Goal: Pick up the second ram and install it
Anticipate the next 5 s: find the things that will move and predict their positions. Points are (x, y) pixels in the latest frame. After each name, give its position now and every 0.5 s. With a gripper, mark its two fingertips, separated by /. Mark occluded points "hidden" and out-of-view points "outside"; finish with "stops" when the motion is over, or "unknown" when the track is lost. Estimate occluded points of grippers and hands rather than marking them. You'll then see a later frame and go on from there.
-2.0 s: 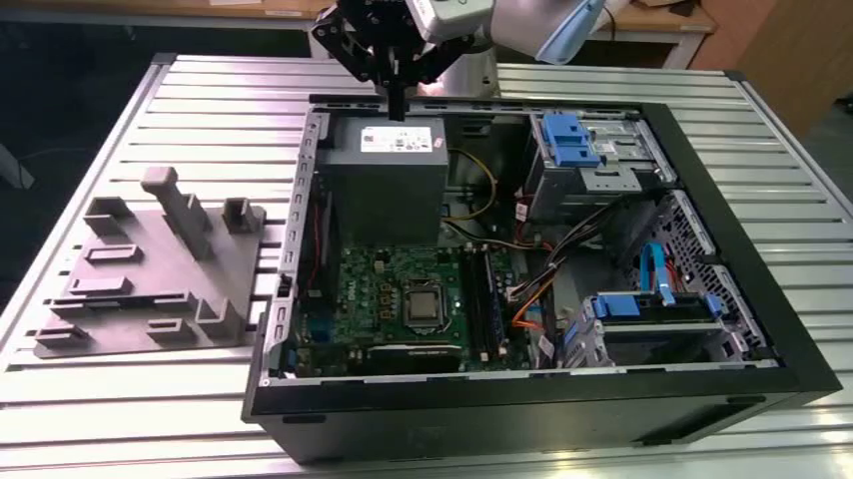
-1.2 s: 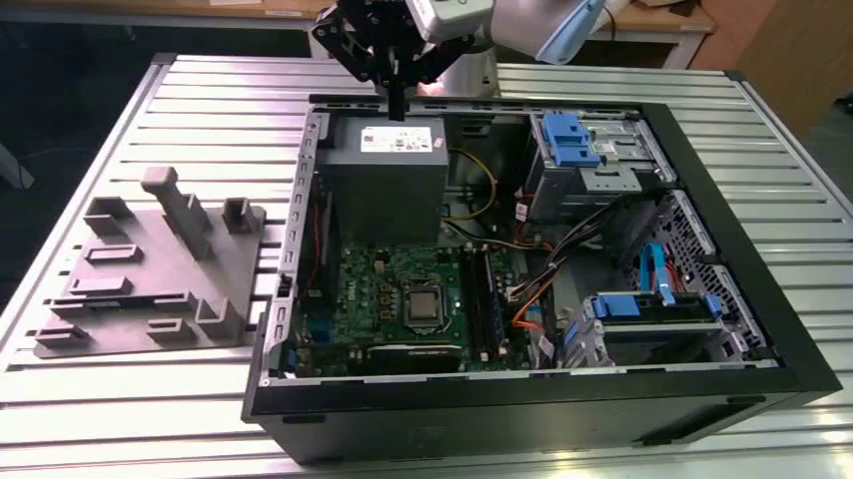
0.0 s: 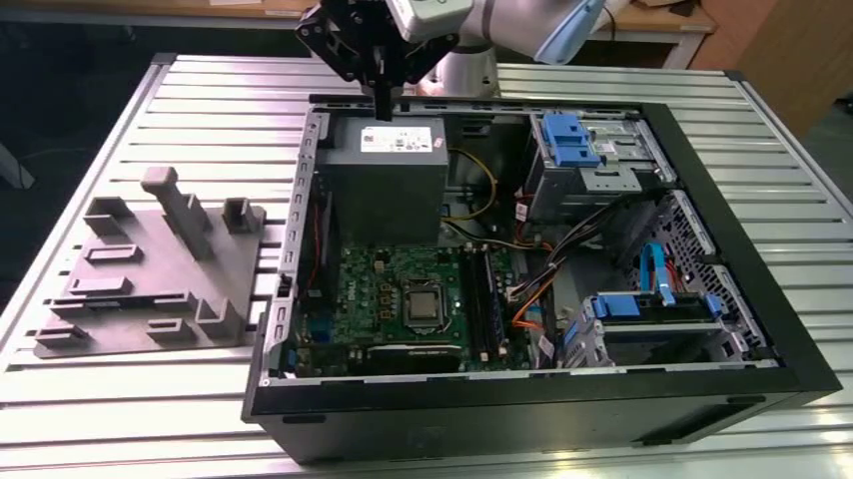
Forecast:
gripper: (386, 126)/(386, 126) (379, 126)/(379, 126) (366, 127)/(366, 127) (353, 127)/(353, 127) (338, 127)/(338, 127) (321, 127)/(321, 127) (302, 127)/(302, 127) (285, 128)/(285, 128) (266, 128)/(265, 128) (247, 128)/(247, 128) (227, 128)/(227, 128)

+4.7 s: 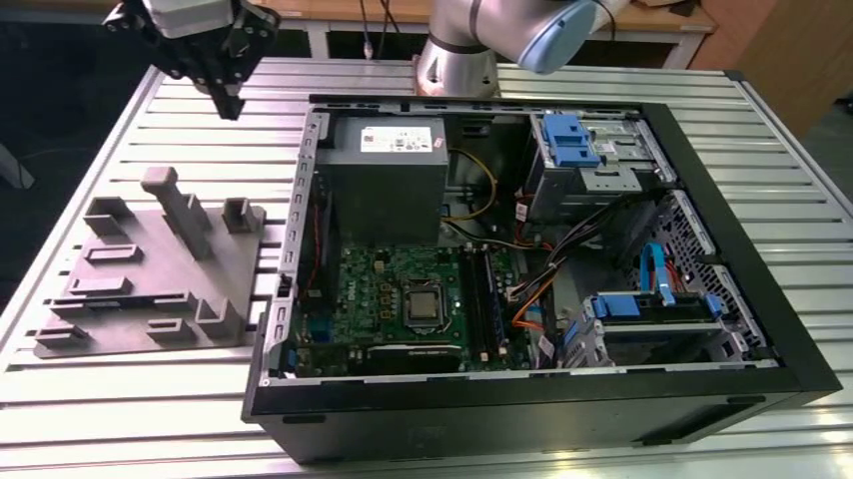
gripper: (239, 128)/(239, 128) (219, 129)/(219, 129) (198, 130)/(198, 130) (182, 130)/(182, 130) (165, 131)/(165, 131) (154, 132)/(153, 132) (144, 133)/(144, 133) (138, 138)/(138, 138) (132, 143)/(131, 143) (124, 149)/(124, 149) (119, 155)/(118, 155)

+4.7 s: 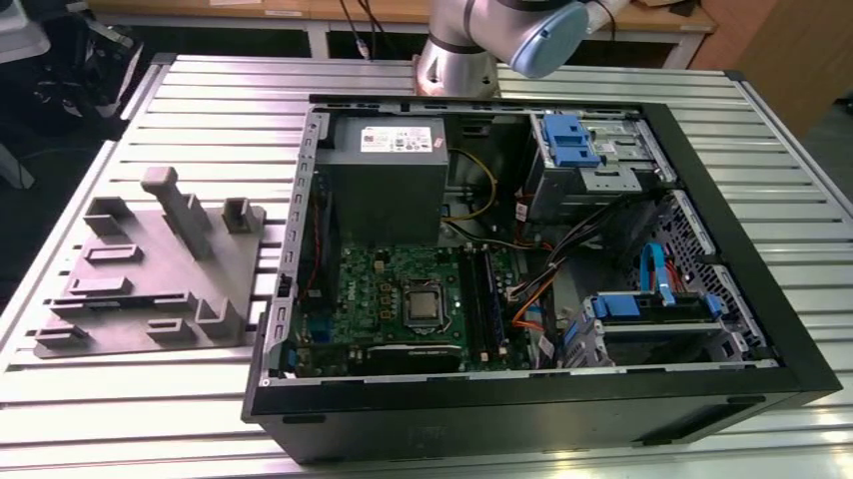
gripper: (122, 151)/(121, 151) (117, 158)/(117, 158) (114, 164)/(114, 164) (111, 171)/(111, 171) (110, 178)/(110, 178) (108, 184)/(108, 184) (108, 190)/(108, 190) (107, 197)/(107, 197) (104, 202)/(104, 202) (100, 207)/(100, 207) (98, 212)/(98, 212)

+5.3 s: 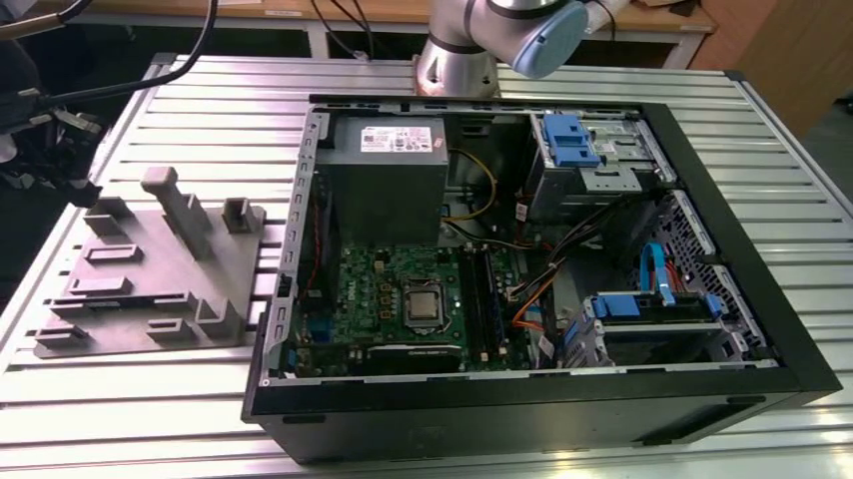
gripper: (98, 215)/(98, 215) (98, 221)/(98, 221) (99, 227)/(99, 227) (99, 232)/(98, 232) (99, 238)/(98, 238) stops

